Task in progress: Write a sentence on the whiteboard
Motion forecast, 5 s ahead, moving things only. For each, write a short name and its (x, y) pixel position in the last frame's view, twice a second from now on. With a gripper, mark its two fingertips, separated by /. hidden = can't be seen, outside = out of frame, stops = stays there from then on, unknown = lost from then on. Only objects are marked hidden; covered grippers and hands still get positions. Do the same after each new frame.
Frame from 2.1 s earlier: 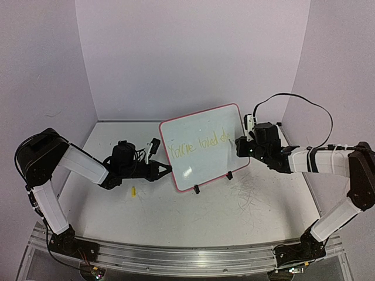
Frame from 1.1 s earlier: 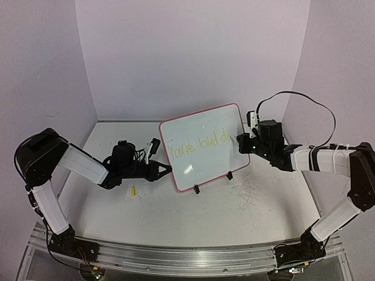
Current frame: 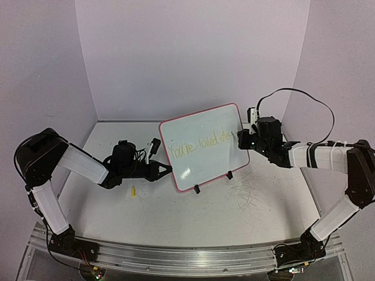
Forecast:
white marker with yellow tip: (240, 134) (238, 136) (238, 140) (240, 142) (241, 135) (241, 133) (241, 136) (243, 144) (244, 142) (243, 133) (241, 131)
robot's right gripper: (239, 134)/(240, 134) (238, 136)/(239, 136) (238, 139)/(239, 139) (240, 141)/(242, 141) (241, 133)/(242, 133) (241, 133)/(242, 133) (240, 135)/(242, 135) (242, 144)/(244, 144) (244, 141)/(245, 141) (241, 130)/(243, 130) (241, 130)/(243, 131)

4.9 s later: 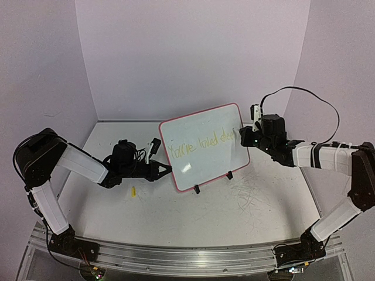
robot's right gripper: (241, 130)/(243, 130) (241, 133)/(242, 133) (242, 133)/(244, 133) (243, 136)/(244, 136) (241, 137)/(243, 137) (244, 134)/(245, 134) (244, 127)/(246, 127) (243, 129)/(244, 130) (244, 133)/(245, 134) (245, 137)/(246, 137) (246, 134)/(247, 134)

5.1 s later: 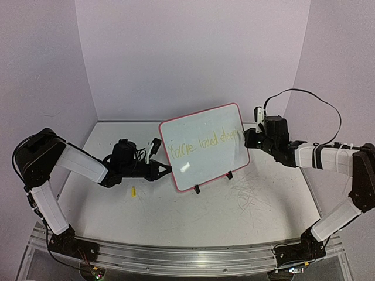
white marker with yellow tip: (246, 133) (245, 132) (246, 135) (246, 134) (245, 132) (247, 137) (250, 137) (253, 133) (255, 131) (250, 134) (249, 135)
robot's right gripper: (245, 132)/(247, 133) (245, 132)/(246, 132) (245, 136)/(247, 136) (245, 133)/(247, 133) (245, 129)/(246, 129) (246, 137)/(248, 137) (246, 141)/(248, 141) (243, 138)/(245, 138) (253, 131)/(255, 131) (250, 134)/(251, 134) (248, 134)/(250, 134)

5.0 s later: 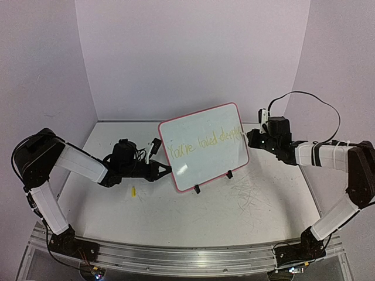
white marker with yellow tip: (249, 135) (268, 116) (277, 107) (266, 121) (258, 129) (254, 132) (248, 129) (228, 132) (223, 134) (228, 133) (230, 137)
robot's left gripper: (169, 169)/(170, 170) (170, 169)/(170, 169) (164, 168)/(169, 170) (138, 170)/(150, 167) (128, 192)/(139, 189) (130, 195)/(138, 194) (125, 186)/(129, 186) (155, 150)/(157, 152) (115, 175)/(131, 174) (129, 190)/(139, 192) (130, 194)/(136, 196)
robot's right gripper: (248, 134)/(250, 134) (251, 132)/(252, 132) (276, 108)/(277, 109) (265, 120)/(267, 120) (253, 131)/(254, 131) (254, 130)/(255, 130) (251, 131)/(252, 131) (216, 137)/(217, 137) (224, 132)/(225, 132) (229, 134)/(231, 133) (230, 136)/(232, 136)

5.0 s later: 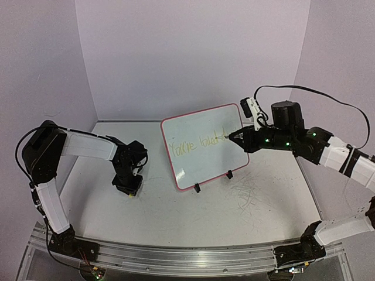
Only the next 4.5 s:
white marker with yellow tip: (230, 137) (228, 138) (213, 147) (196, 163) (192, 164) (193, 164) (193, 165) (192, 167) (188, 170) (181, 171)
yellow marker cap: (132, 191) (139, 185) (163, 169) (171, 177) stops
robot's left gripper: (130, 194)/(135, 195) (128, 189)/(130, 190) (164, 173)/(166, 176) (169, 177)/(170, 180) (169, 176)/(170, 179) (169, 176)/(170, 179) (169, 177)/(170, 180) stops
robot's right gripper: (230, 136)/(232, 136) (230, 136)/(232, 136) (210, 148)/(211, 148) (193, 164)/(193, 164) (192, 164)/(193, 163) (193, 164)/(194, 164) (193, 165)/(193, 165) (193, 167)/(193, 166) (187, 170)/(188, 169) (179, 173)/(180, 172)

